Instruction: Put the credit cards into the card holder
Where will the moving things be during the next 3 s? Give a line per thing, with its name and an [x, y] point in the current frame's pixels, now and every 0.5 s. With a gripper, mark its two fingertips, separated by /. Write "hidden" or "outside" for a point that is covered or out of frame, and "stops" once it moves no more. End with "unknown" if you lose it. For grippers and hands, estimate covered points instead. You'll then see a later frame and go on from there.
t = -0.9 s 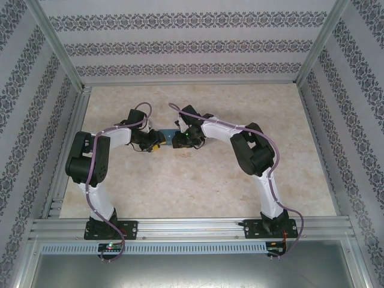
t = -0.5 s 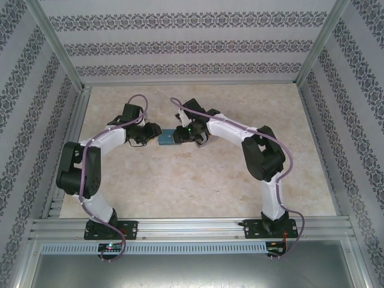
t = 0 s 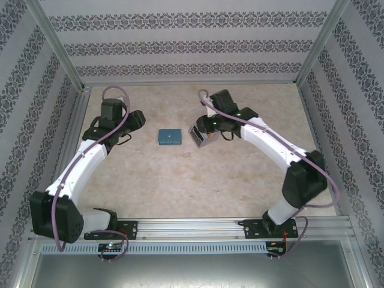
robot's left gripper: [132, 121]/[142, 117] [110, 129]/[130, 121] [100, 141]/[119, 130] [102, 143]/[123, 137] [113, 137]/[133, 136] stops
robot's right gripper: [199, 126]/[205, 124] [238, 118]/[254, 118] [262, 130]/[283, 137] [260, 134]/[282, 139] [252, 133]/[273, 135] [250, 129]/[271, 130] [250, 129]/[270, 130]

